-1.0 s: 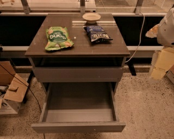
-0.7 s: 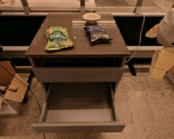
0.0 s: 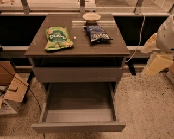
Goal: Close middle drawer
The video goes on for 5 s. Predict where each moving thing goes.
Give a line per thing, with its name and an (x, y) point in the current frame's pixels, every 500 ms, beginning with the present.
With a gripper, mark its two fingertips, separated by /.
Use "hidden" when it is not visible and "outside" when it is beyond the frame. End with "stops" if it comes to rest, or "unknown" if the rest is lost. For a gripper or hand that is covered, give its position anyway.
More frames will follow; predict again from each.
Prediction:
robot gripper: (141, 50)/(144, 75) (133, 73)/(135, 82) (124, 94)/(126, 100) (121, 99)/(122, 104) (115, 109)/(116, 113) (113, 116)/(114, 120) (115, 121)/(115, 125) (115, 125)/(115, 129) (111, 129)/(111, 132) (107, 131)/(107, 134) (101, 131)/(102, 134)

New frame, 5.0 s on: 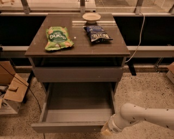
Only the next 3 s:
gray wooden drawer: (79, 108) (79, 105) (79, 104) (79, 101) (79, 99) (80, 93) (80, 90)
robot gripper: (101, 131)/(102, 134) (100, 129)/(100, 132) (100, 129)/(100, 132) (96, 123)/(96, 126) (92, 114)/(92, 117) (92, 107)/(91, 109) (91, 100)/(90, 103)

